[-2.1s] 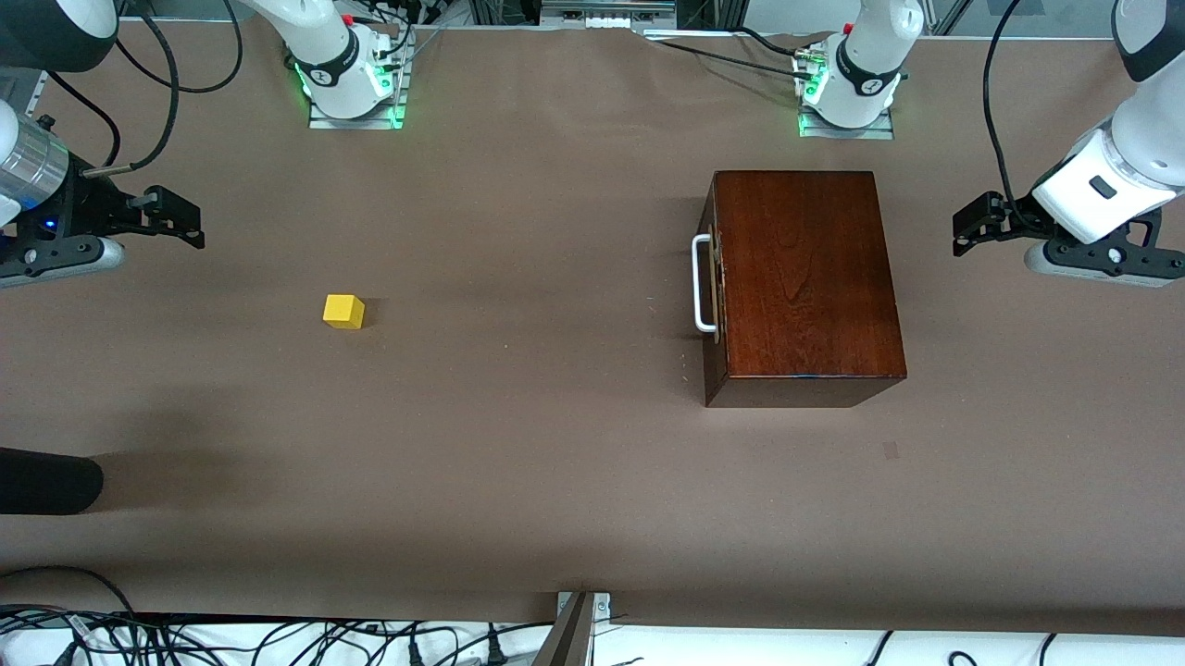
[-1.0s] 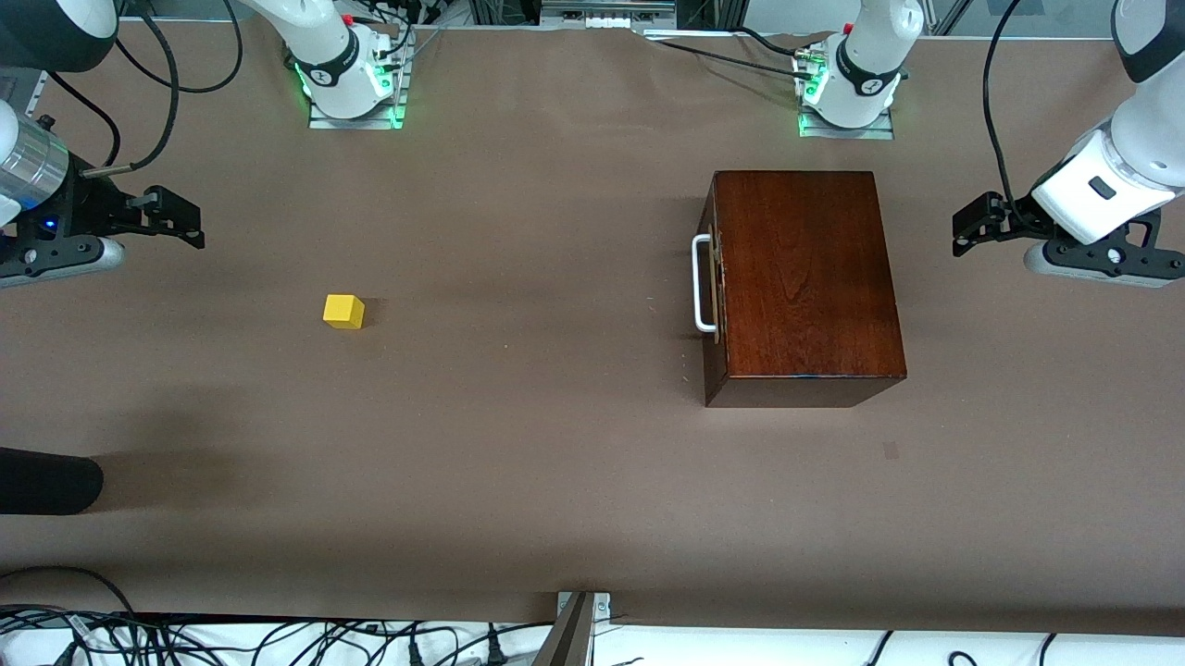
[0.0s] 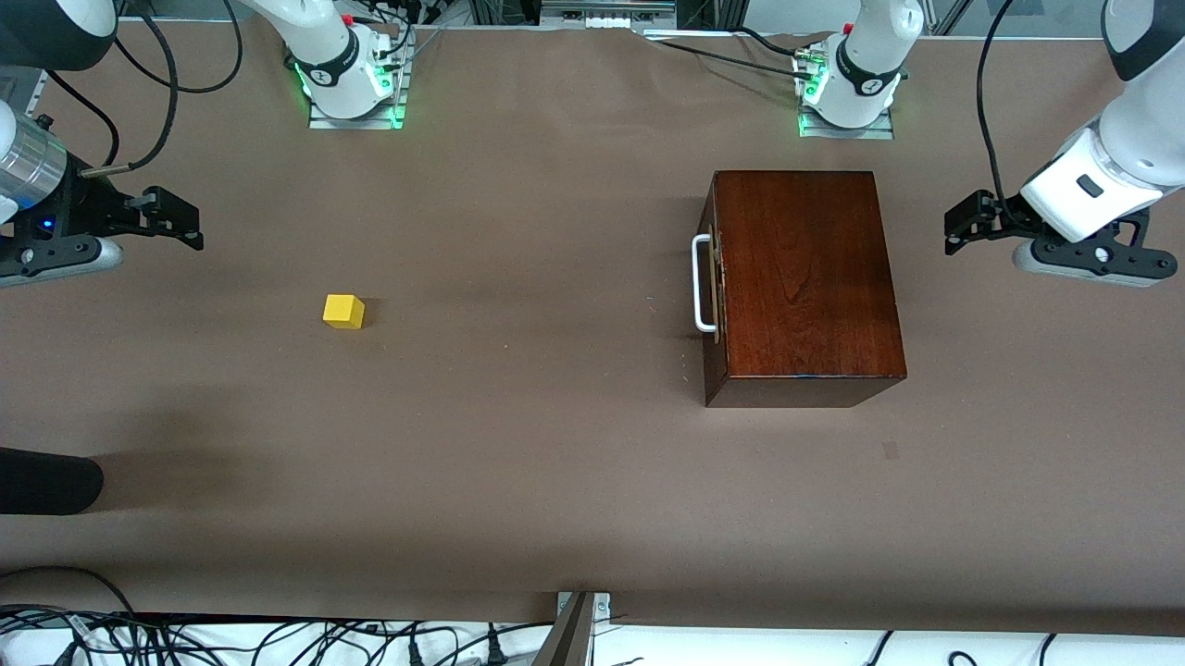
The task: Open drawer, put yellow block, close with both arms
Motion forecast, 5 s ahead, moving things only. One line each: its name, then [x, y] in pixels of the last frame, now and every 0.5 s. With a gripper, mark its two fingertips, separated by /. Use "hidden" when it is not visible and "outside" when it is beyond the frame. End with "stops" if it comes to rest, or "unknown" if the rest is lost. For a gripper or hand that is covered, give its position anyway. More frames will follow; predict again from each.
robot's left gripper: [951, 247]/[1025, 257] [905, 233]/[980, 249] [765, 262]/[832, 270] [666, 237]/[726, 244] [634, 253]/[688, 258] [652, 278]/[705, 281] [649, 289]/[701, 291] [649, 291]/[700, 293] [639, 292]/[690, 294] stops
robot's right gripper: [123, 256]/[197, 244] [123, 257]/[197, 245] [122, 257]/[197, 245] [122, 258]/[196, 246] [123, 260]/[197, 249] [122, 261]/[196, 249] [125, 263]/[199, 252] [150, 285]/[220, 274] [187, 290]/[252, 280] [245, 307]/[300, 303] [299, 308]/[349, 307]

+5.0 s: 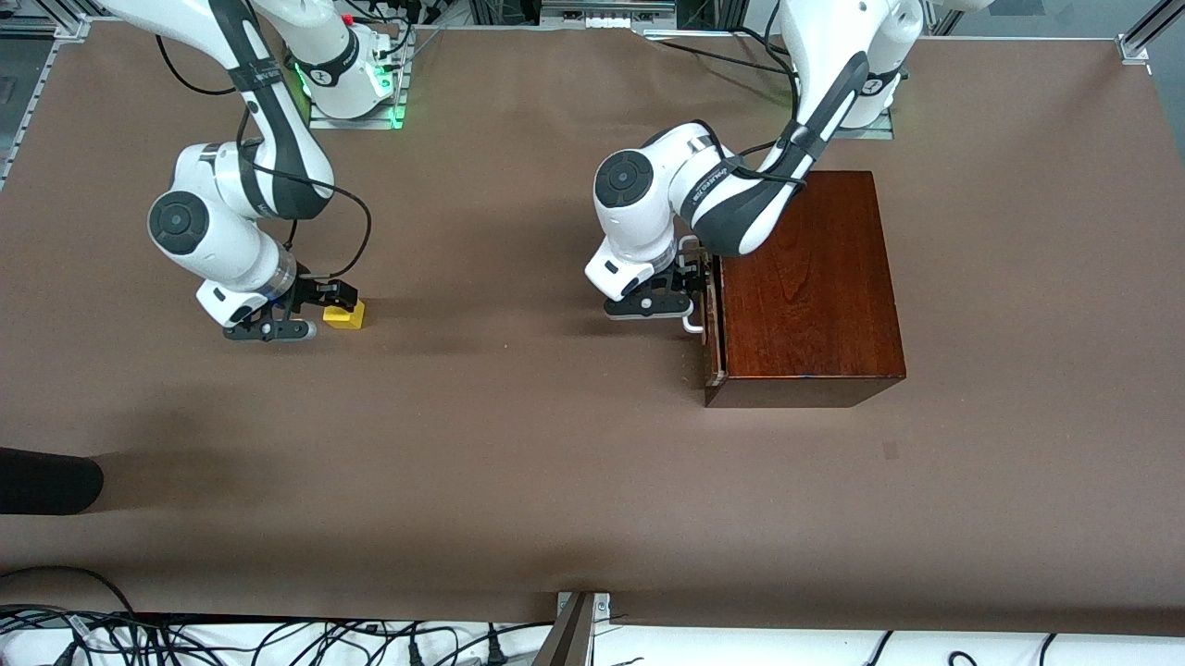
yellow block: [343, 311] [343, 311] [343, 311] [341, 312] [332, 318] [315, 317] [298, 317] [289, 316] [289, 316] [318, 302] [429, 277]
wooden drawer with white handle: [785, 283] [776, 283] [762, 283] [746, 283] [731, 283] stops
robot's left gripper: [633, 298]/[685, 296] [624, 299]/[675, 296] [605, 299]/[655, 296] [597, 299]/[648, 296] [581, 296]/[632, 295] [581, 296]/[632, 295] [582, 294]/[634, 292] [577, 274]/[627, 272] [592, 274]/[647, 271] [662, 249]/[727, 250] [871, 277]/[941, 294]
robot's right gripper: [298, 308]/[347, 307] [305, 305]/[353, 304] [311, 305]/[358, 305] [323, 311]/[353, 310] [321, 318]/[349, 317] [301, 317]/[332, 315] [283, 316]/[316, 312] [273, 315]/[308, 310] [273, 316]/[308, 310] [290, 305]/[323, 296] [408, 283]/[438, 264]

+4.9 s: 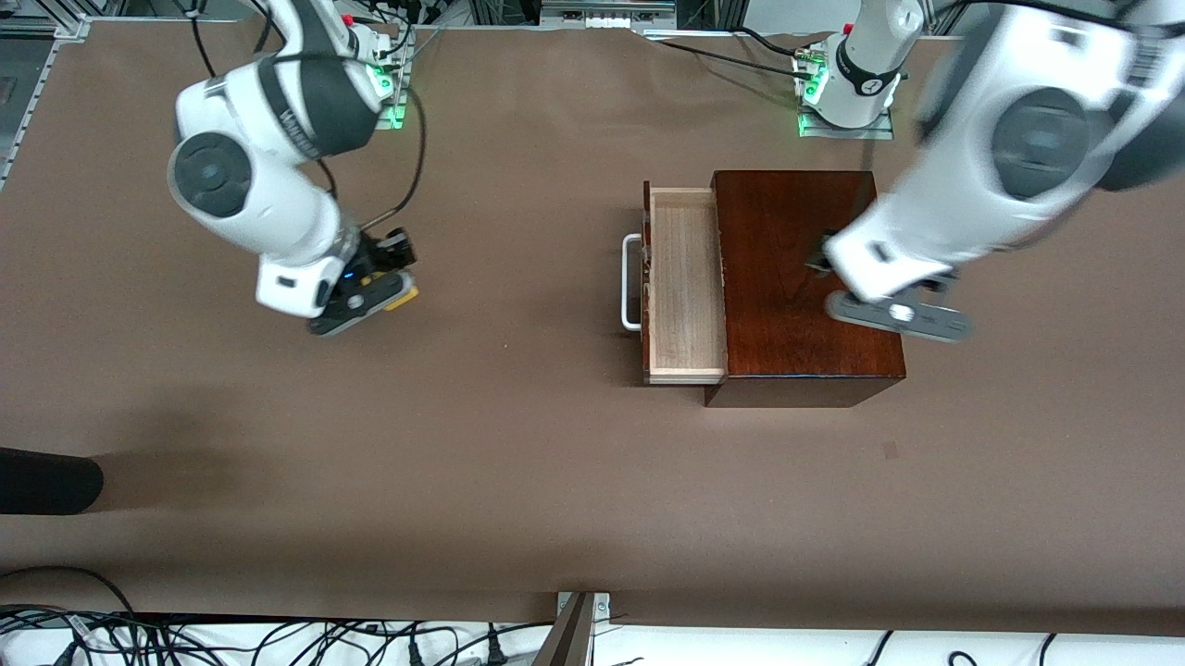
yellow block: [391, 289] [552, 239] [642, 220] [689, 219] [685, 237] [681, 248] [676, 252] stops
robot's left gripper: [824, 269]/[896, 283] [938, 251]/[1008, 264] [938, 241]/[1008, 254] [935, 261]/[1005, 275] [930, 266]/[1001, 282] [925, 265]/[996, 281] stops
robot's right gripper: [373, 291]/[404, 274] [538, 256]/[561, 230] [658, 220]/[670, 194] [681, 235]/[685, 209] [680, 252]/[680, 226] [676, 263]/[674, 237] [672, 268]/[669, 242] [667, 270]/[665, 245] [667, 273]/[663, 229] [647, 244]/[650, 195] [457, 302]/[499, 244]

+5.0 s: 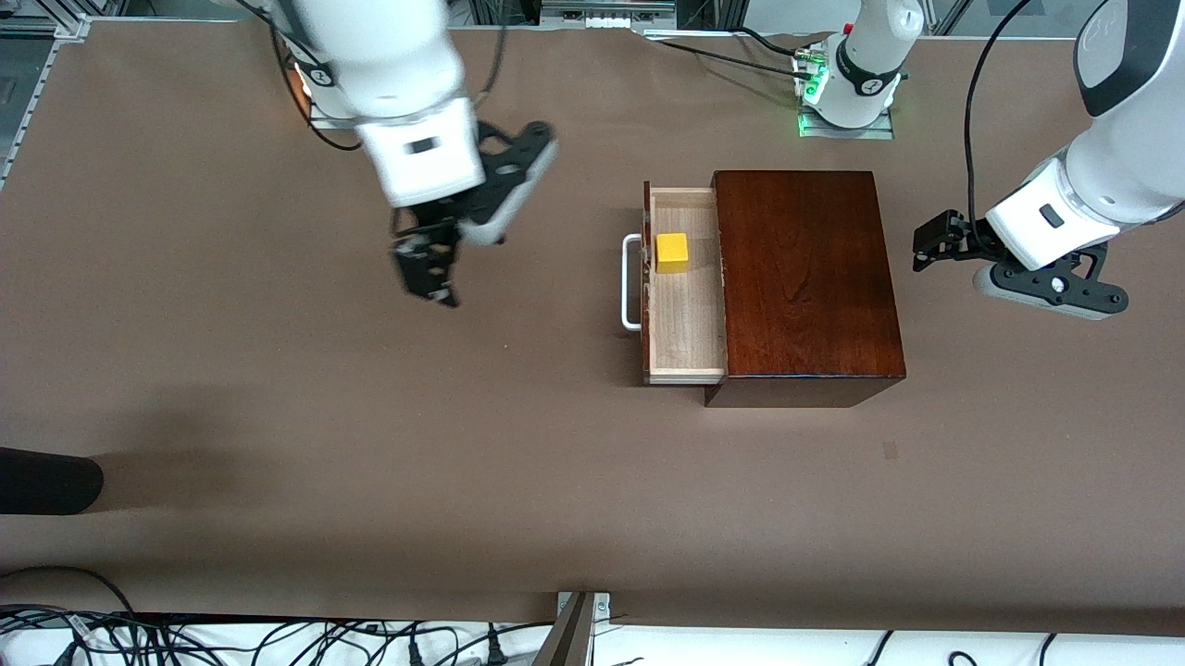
wooden drawer with white handle: [722, 283] [722, 283] [722, 283] [722, 283] [722, 283] [722, 283] [722, 283] [722, 283] [722, 283] [755, 283] [776, 283]
robot's left gripper: [918, 263]/[989, 280] [912, 262]/[983, 280] [911, 262]/[981, 280] [885, 254]/[956, 275] [874, 249]/[945, 271] [710, 202]/[765, 240] [614, 202]/[649, 256] [571, 228]/[581, 284] [598, 261]/[594, 310] [643, 273]/[641, 323] [669, 274]/[670, 324]
robot's right gripper: [445, 305]/[489, 246] [231, 326]/[303, 270] [134, 289]/[210, 246] [140, 284]/[213, 255] [148, 261]/[219, 243] [160, 250]/[230, 238] [154, 252]/[225, 240] [149, 250]/[220, 238] [139, 250]/[212, 240] stops

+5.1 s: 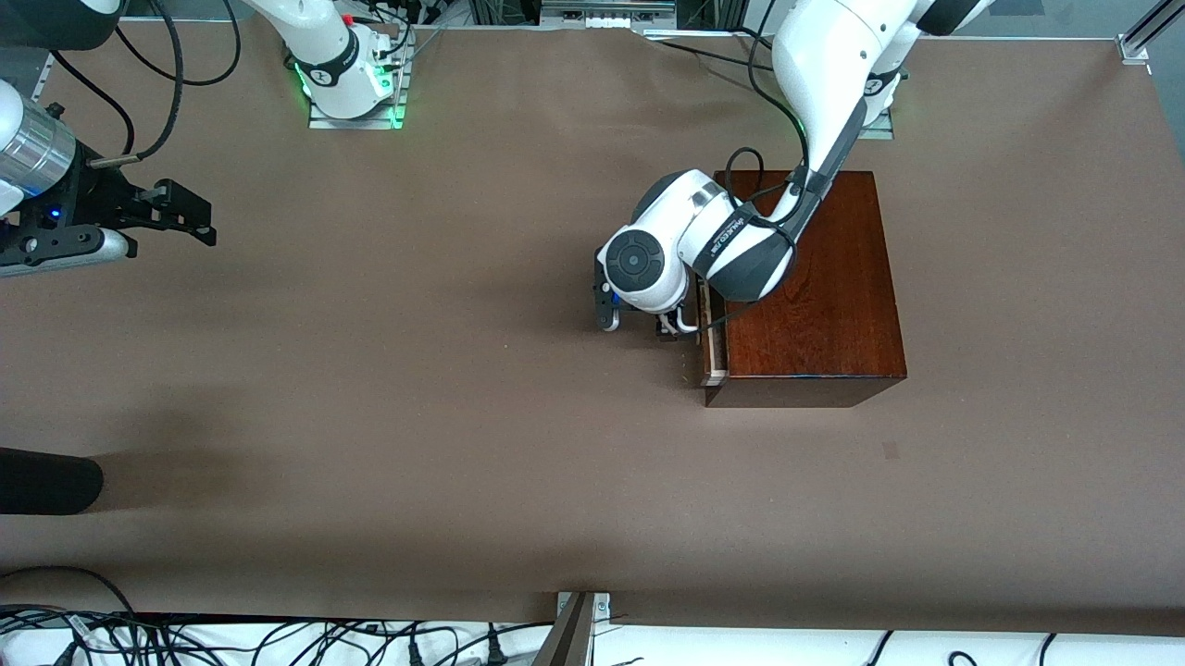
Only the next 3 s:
robot's left gripper: [671, 273]/[673, 323] [688, 271]/[691, 322] [660, 275]/[673, 325] [694, 269]/[733, 317] [848, 273]/[910, 307] [919, 281]/[993, 293] [962, 247]/[1036, 250]

